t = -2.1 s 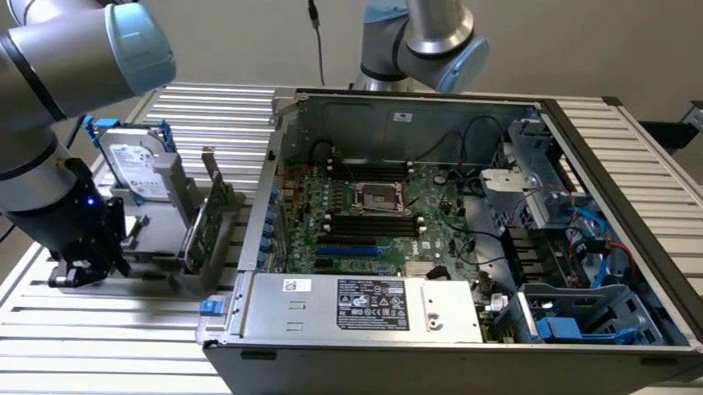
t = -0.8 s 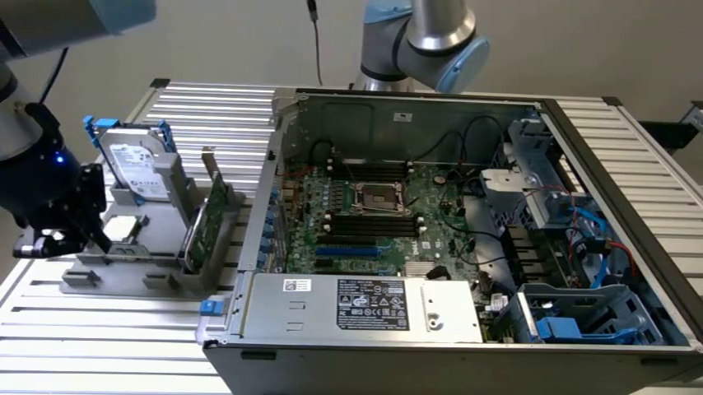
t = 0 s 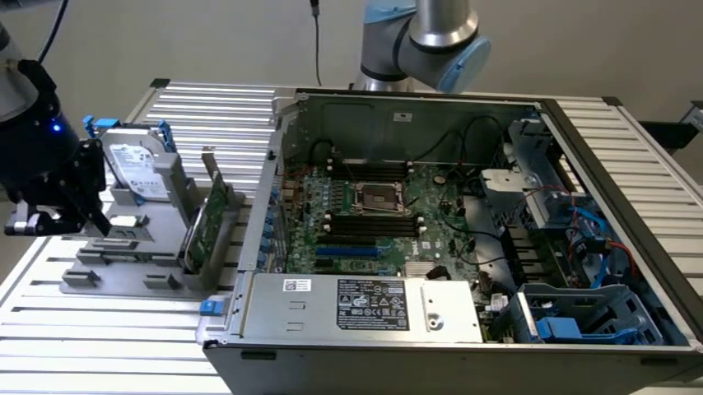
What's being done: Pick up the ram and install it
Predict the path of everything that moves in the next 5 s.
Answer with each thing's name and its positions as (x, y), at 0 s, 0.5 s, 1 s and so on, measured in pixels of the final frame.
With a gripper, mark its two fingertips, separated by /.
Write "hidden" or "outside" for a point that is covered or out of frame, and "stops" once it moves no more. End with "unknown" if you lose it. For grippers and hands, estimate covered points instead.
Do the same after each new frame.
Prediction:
green RAM stick: (80, 228) (95, 217) (110, 206) (125, 195) (140, 184) (154, 169) (167, 154) (189, 147) (210, 140) (232, 133) (254, 127)
gripper: (101, 230)/(100, 233) (113, 219)/(111, 222) (125, 208)/(124, 211) (138, 196)/(137, 199) (152, 183)/(151, 186) (167, 169)/(166, 172) (183, 154)/(182, 157) (200, 137)/(199, 140) (220, 121)/(219, 124) (244, 118)/(243, 121) (269, 121)/(268, 124)

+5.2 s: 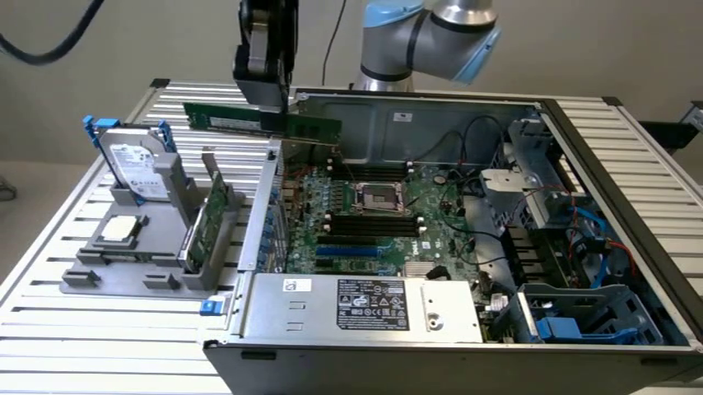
green RAM stick: (263, 124) (290, 127) (315, 135) (336, 142) (355, 147) (367, 151) (376, 154) (383, 156) (386, 157) (390, 159) (392, 159)
gripper: (279, 123)/(278, 126) (305, 127)/(304, 130) (329, 135)/(329, 137) (351, 142)/(351, 145) (367, 146)/(367, 149) (378, 151)/(379, 153) (388, 154)/(388, 157) (394, 156)/(394, 158) (397, 156)/(398, 159) stops

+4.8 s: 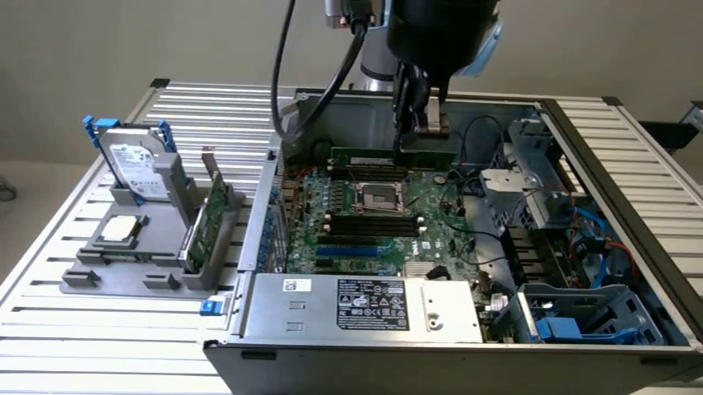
green RAM stick: (392, 159) (393, 160) (393, 162) (392, 165) (391, 167) (390, 170) (389, 172) (388, 175) stops
gripper: (402, 158)/(403, 160) (401, 158)/(402, 160) (400, 159)/(401, 161) (400, 162)/(401, 164) (399, 164)/(399, 166) (397, 165)/(398, 167) (396, 169)/(397, 171) (395, 173)/(395, 175) (394, 175)/(394, 177) stops

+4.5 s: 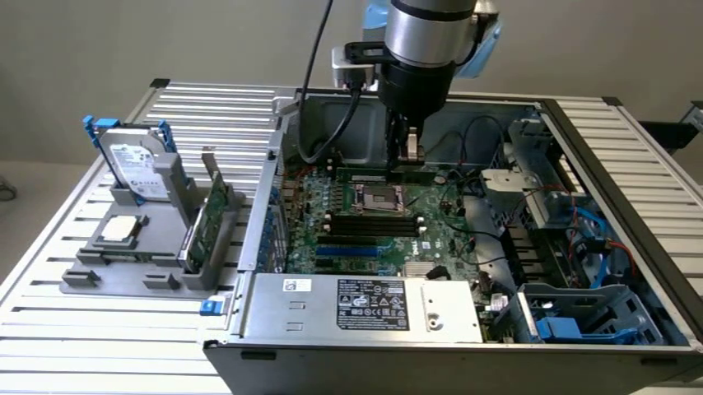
green RAM stick: (386, 178) (385, 178) (384, 178) (384, 179) (383, 179) (381, 184) (378, 189) (376, 193) (375, 198) (375, 204) (375, 209)
gripper: (392, 176)/(392, 178) (391, 177)/(391, 179) (391, 177)/(391, 179) (391, 177)/(391, 179) (391, 177)/(391, 179) (385, 181)/(386, 183) (381, 185)/(382, 187) (381, 190)/(381, 192) (380, 197)/(381, 199) (380, 203)/(381, 205) (381, 207)/(381, 209)

